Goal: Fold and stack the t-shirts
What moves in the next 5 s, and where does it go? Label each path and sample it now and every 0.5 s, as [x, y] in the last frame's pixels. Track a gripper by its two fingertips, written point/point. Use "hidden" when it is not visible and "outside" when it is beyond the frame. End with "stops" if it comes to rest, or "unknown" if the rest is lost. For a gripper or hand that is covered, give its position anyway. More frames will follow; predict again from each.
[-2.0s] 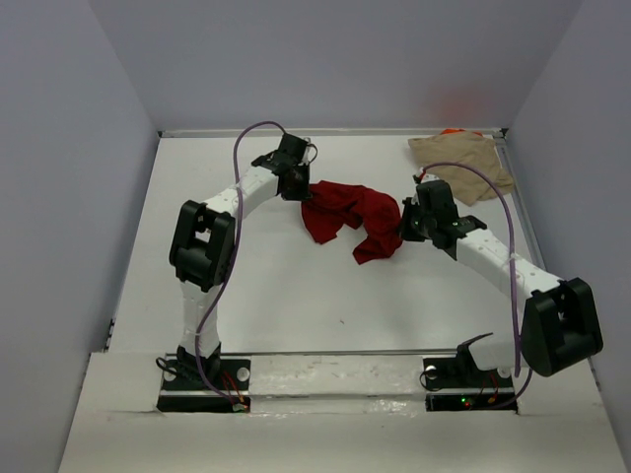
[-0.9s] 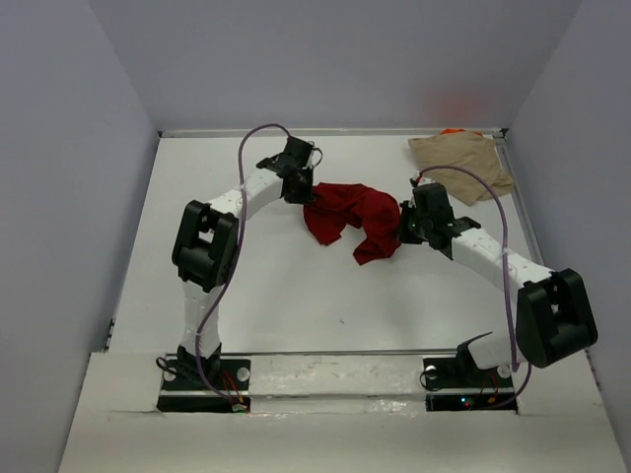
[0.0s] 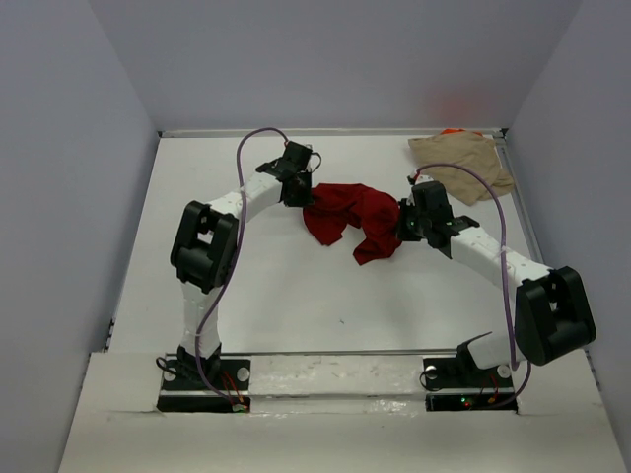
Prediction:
red t-shirt: [353, 218] [353, 217] [352, 217] [352, 217] [352, 217] [343, 215] [332, 212] [321, 210] [315, 211] [319, 214] [322, 217]
robot's left gripper: [307, 205]/[307, 205] [305, 201]/[305, 201] [306, 198]/[306, 198] [306, 198]/[306, 198] [306, 199]/[306, 199] [305, 199]/[305, 199] [273, 172]/[273, 172] [248, 174]/[248, 174] [242, 184]/[242, 184] [244, 185]/[244, 185] [244, 186]/[248, 185]
robot's right gripper: [395, 230]/[395, 230] [397, 237]/[397, 237] [397, 239]/[397, 239] [397, 238]/[397, 238] [397, 238]/[397, 238] [397, 241]/[397, 241] [403, 243]/[403, 243] [396, 240]/[396, 240] [390, 240]/[390, 240] [398, 247]/[398, 247] [403, 248]/[403, 248]

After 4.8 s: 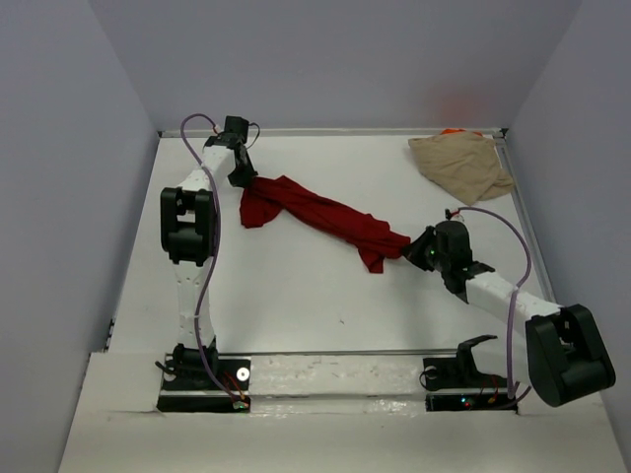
robot's left gripper: [245, 186]/[245, 186] [229, 182]/[256, 173] [256, 177]/[286, 173] [255, 177]/[286, 173] [257, 172]/[288, 167] [256, 170]/[287, 166] [256, 170]/[287, 166] [257, 170]/[288, 166] [258, 175]/[289, 172] stops
robot's right gripper: [404, 249]/[404, 249] [387, 232]/[408, 239] [388, 200]/[407, 202] [372, 214]/[384, 215] [370, 216]/[383, 217] [372, 226]/[385, 227] [375, 228]/[387, 230] [375, 228]/[384, 229] [377, 228]/[386, 229] [378, 228]/[384, 228] [382, 228]/[382, 228]

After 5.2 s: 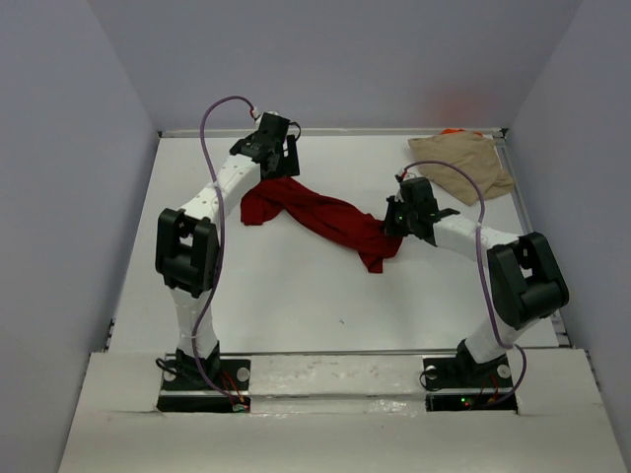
robot's left gripper: [259, 176]/[289, 172] [260, 176]/[291, 173] [262, 177]/[293, 174] [266, 178]/[296, 176] [265, 178]/[295, 176] [267, 180]/[296, 177] [246, 181]/[275, 176] [246, 183]/[275, 178] [249, 185]/[278, 180] [255, 188]/[284, 184] [256, 189]/[285, 185]
robot's right gripper: [382, 228]/[382, 228] [383, 226]/[383, 226] [383, 224]/[383, 224] [377, 178]/[377, 178] [388, 184]/[388, 184] [382, 189]/[395, 190] [376, 190]/[388, 190] [392, 188]/[403, 189] [388, 189]/[398, 190] [394, 191]/[403, 193] [385, 187]/[393, 189]

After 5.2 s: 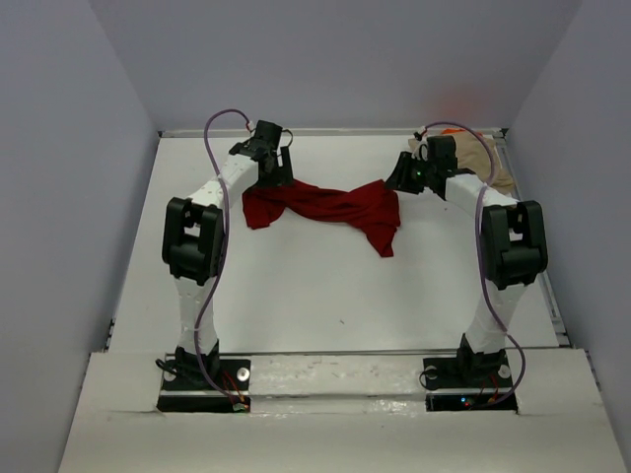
red t-shirt: [324, 208] [324, 208] [324, 208] [324, 208] [324, 208] [324, 208] [324, 208] [324, 208] [322, 208] [320, 208] [322, 180]
robot's left gripper: [256, 189]/[285, 184] [256, 182]/[285, 177] [257, 182]/[286, 178] [257, 182]/[287, 177] [257, 182]/[287, 177] [262, 184]/[281, 181] [258, 192]/[279, 189] [255, 196]/[282, 193] [270, 187]/[270, 187] [262, 178]/[262, 178] [260, 140]/[260, 140]
robot's right gripper: [384, 185]/[392, 187] [384, 197]/[391, 199] [387, 191]/[387, 191] [387, 192]/[387, 192] [382, 194]/[389, 195] [381, 196]/[381, 196] [382, 191]/[382, 191] [383, 191]/[383, 191] [384, 185]/[384, 185] [382, 180]/[382, 180] [396, 138]/[396, 138]

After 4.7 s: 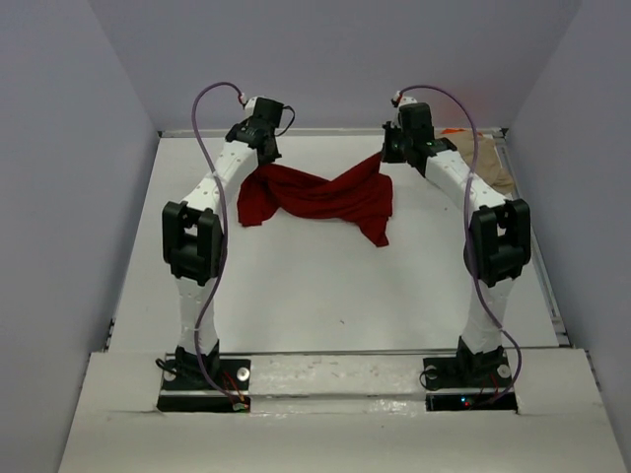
red t-shirt: [318, 195] [324, 170] [328, 210] [312, 226] [300, 236] stops
robot's left gripper: [262, 159]/[262, 159] [263, 148]/[263, 148] [272, 168]/[272, 168] [229, 199]/[229, 199] [243, 183]/[243, 183] [243, 150]/[252, 148] [259, 152]/[259, 152] [247, 173]/[271, 171] [261, 201]/[277, 199] [244, 216]/[257, 216] [235, 220]/[250, 220]
robot's right gripper: [385, 153]/[385, 153] [399, 137]/[399, 137] [409, 143]/[409, 143] [391, 187]/[391, 187] [433, 159]/[433, 159] [373, 142]/[373, 142] [384, 151]/[384, 151] [370, 171]/[394, 166] [366, 180]/[390, 176] [366, 177]/[388, 172] [364, 177]/[386, 172]

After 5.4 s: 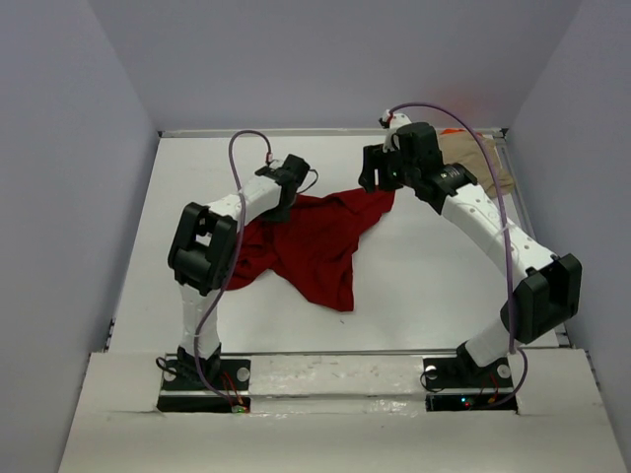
red t-shirt: [301, 240] [301, 240] [301, 240] [301, 240] [301, 240] [298, 240] [294, 238] [290, 235] stops
robot's left gripper: [252, 219]/[272, 221] [243, 208]/[266, 208] [242, 215]/[258, 216] [243, 231]/[258, 234] [249, 231]/[249, 231] [244, 192]/[244, 192] [225, 195]/[225, 195] [212, 166]/[212, 166] [218, 180]/[219, 180] [220, 177]/[226, 176] [218, 171]/[225, 170]
robot's right gripper: [359, 179]/[379, 174] [360, 179]/[380, 174] [360, 178]/[380, 173] [361, 180]/[381, 175] [361, 188]/[381, 183] [359, 209]/[365, 208] [354, 207]/[354, 207] [349, 217]/[349, 217] [348, 217]/[348, 217] [343, 204]/[359, 200] [376, 185]/[391, 186]

